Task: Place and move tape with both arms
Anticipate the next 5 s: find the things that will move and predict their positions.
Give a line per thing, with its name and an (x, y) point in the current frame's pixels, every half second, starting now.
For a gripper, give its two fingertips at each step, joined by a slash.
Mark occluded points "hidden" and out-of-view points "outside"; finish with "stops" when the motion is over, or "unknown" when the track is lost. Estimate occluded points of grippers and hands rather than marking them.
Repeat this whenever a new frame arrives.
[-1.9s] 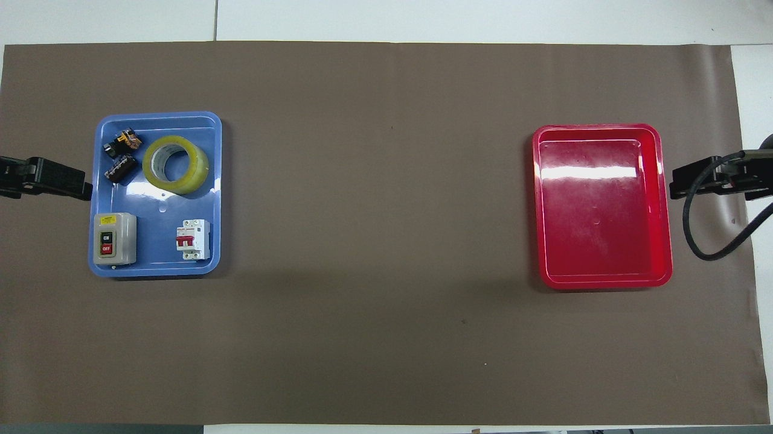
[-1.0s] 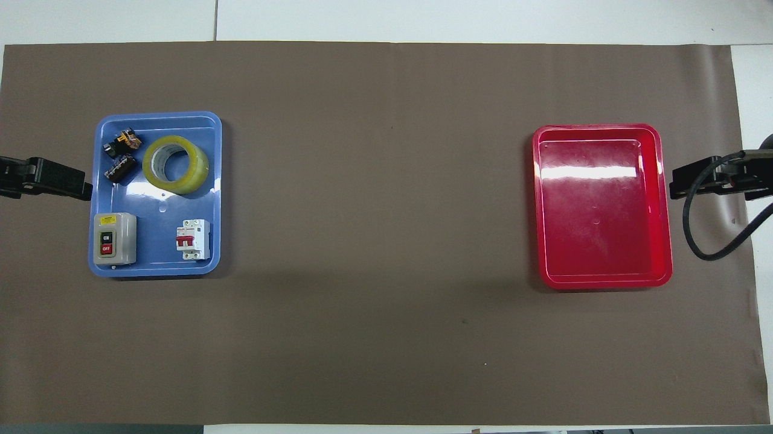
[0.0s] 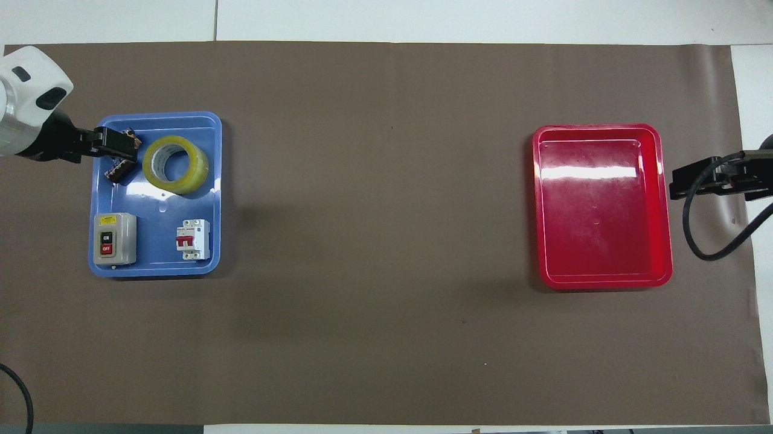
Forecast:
yellow tape roll: (175, 165) (175, 165) (175, 165) (175, 165) (175, 164) (178, 162) (239, 162) (330, 180) (363, 197) stops
robot's left gripper: (129, 152)/(76, 154) (139, 152)/(91, 156) (154, 150)/(110, 154) (162, 157)/(122, 162) (150, 161)/(141, 162) (143, 164)/(133, 165) (212, 160)/(201, 162) (321, 182)/(311, 185) (348, 200)/(340, 203) (366, 196)/(330, 209) (304, 166)/(257, 180)

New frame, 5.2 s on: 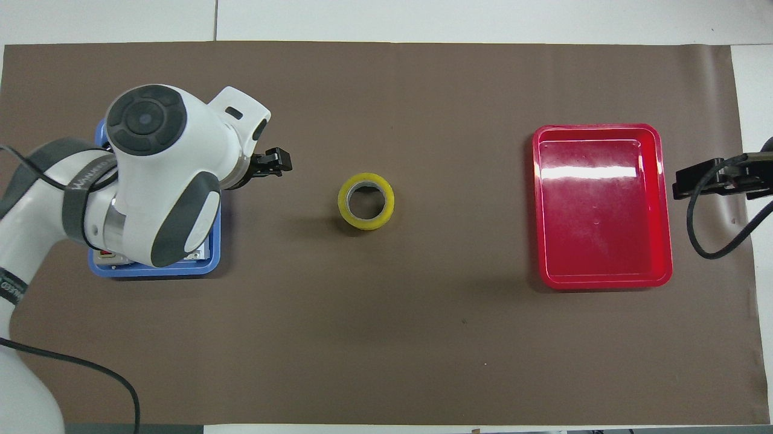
yellow tape roll: (366, 201) (366, 201) (366, 201) (366, 201) (366, 201) (366, 201) (365, 203) (425, 174) (513, 174) (598, 193) (602, 205)
robot's left gripper: (276, 165)/(227, 178) (183, 169)/(127, 177) (127, 165)/(65, 173) (108, 181)/(44, 184) (78, 189)/(13, 190) (85, 194)/(21, 194) (86, 182)/(22, 183) stops
robot's right gripper: (750, 190)/(680, 190) (594, 182)/(534, 189) (432, 196)/(385, 202) (413, 185)/(369, 188) (410, 194)/(369, 198) (405, 201)/(370, 205) (391, 203)/(381, 204) (440, 169)/(429, 171) (586, 162)/(575, 165) (630, 183)/(620, 187) (626, 197)/(616, 200)

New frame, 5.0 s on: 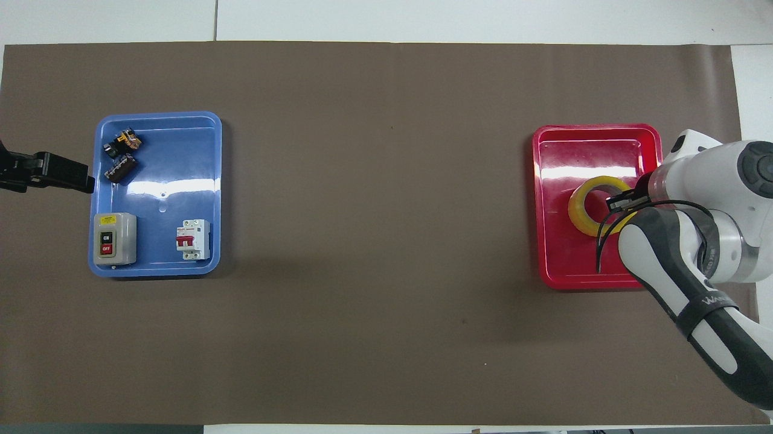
robot's right gripper: (625, 197)/(615, 201) (621, 204)/(611, 207) (638, 194)/(603, 203) (675, 179)/(622, 179) (755, 171)/(687, 166) (754, 177)/(686, 170) (755, 187)/(687, 177) (751, 189)/(682, 178) (747, 188)/(678, 178) (759, 184)/(687, 176) (756, 183)/(683, 177)

